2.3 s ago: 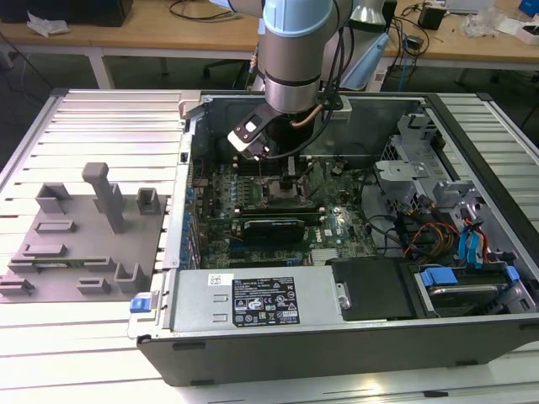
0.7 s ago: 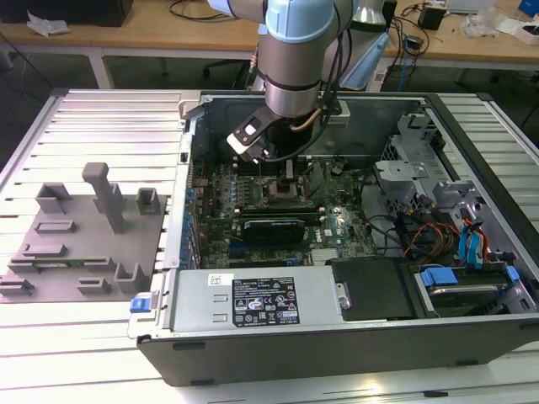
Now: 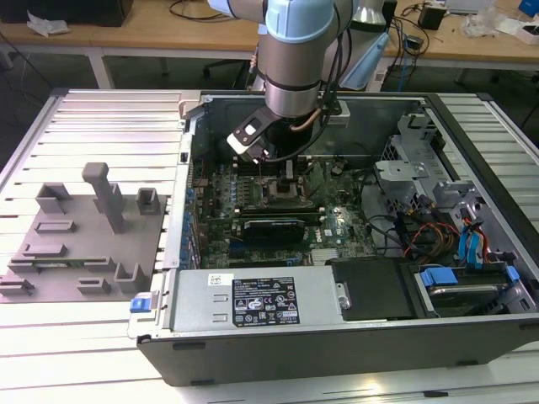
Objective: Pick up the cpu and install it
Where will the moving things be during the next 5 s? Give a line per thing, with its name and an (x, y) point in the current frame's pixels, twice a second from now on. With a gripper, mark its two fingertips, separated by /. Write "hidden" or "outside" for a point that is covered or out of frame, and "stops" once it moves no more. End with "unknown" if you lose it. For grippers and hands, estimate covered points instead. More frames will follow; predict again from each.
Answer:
gripper: (283, 191)/(283, 191) (283, 191)/(283, 191) (283, 190)/(283, 189) (284, 180)/(284, 180) (285, 172)/(285, 172) (286, 172)/(286, 171) (287, 172)/(287, 171) (287, 172)/(287, 171) (287, 171)/(287, 171) (287, 170)/(287, 170) (288, 165)/(288, 165)

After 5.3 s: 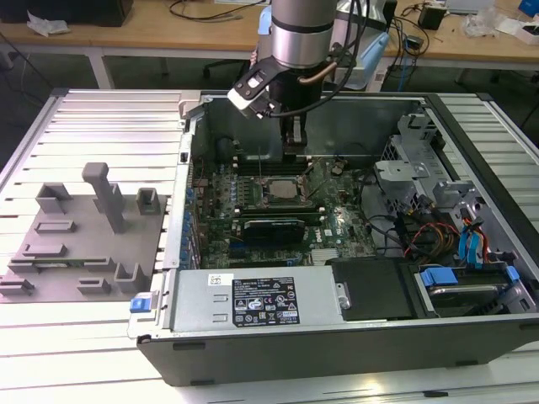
gripper: (288, 163)/(288, 162) (289, 159)/(289, 159) (289, 156)/(289, 156) (289, 156)/(289, 156) (290, 156)/(290, 156) (293, 156)/(293, 156) (296, 156)/(296, 156) (300, 156)/(300, 156) (303, 156)/(303, 156) (306, 156)/(306, 156) (309, 156)/(308, 156)

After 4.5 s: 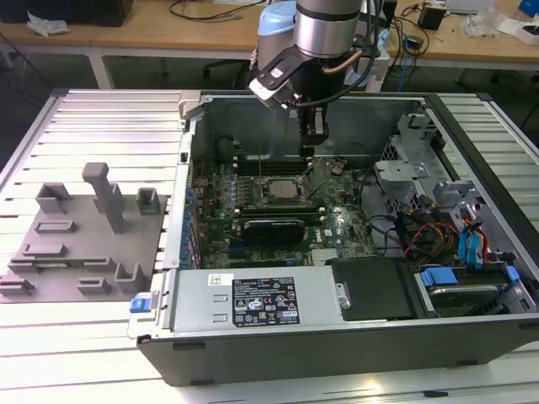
gripper: (306, 156)/(306, 156) (309, 156)/(308, 156) (312, 156)/(312, 156) (315, 156)/(315, 156) (319, 156)/(319, 155) (326, 156)/(326, 155) (332, 155)/(332, 155) (333, 155)/(332, 155) (335, 157)/(335, 157) (339, 160)/(338, 160) (341, 167)/(340, 167)

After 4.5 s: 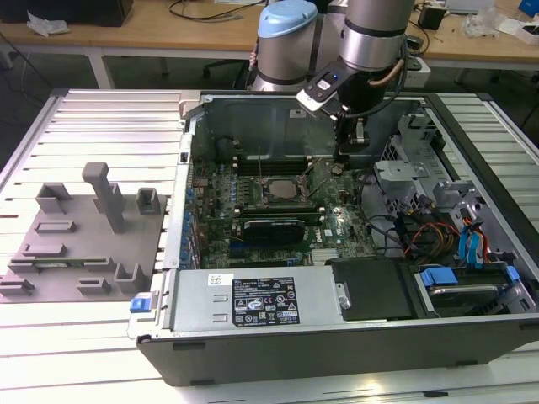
metal CPU retention bracket: (314, 178) (314, 178) (314, 178) (314, 178) (314, 178) (314, 178) (310, 178) (306, 177) (300, 179) (286, 188) (284, 189)
gripper: (339, 160)/(338, 160) (341, 167)/(340, 167) (339, 171)/(339, 170) (339, 172)/(339, 172) (338, 172)/(338, 172) (333, 172)/(333, 172) (328, 172)/(328, 172) (322, 173)/(322, 172) (316, 173)/(316, 172) (310, 173)/(310, 173) (306, 173)/(306, 173)

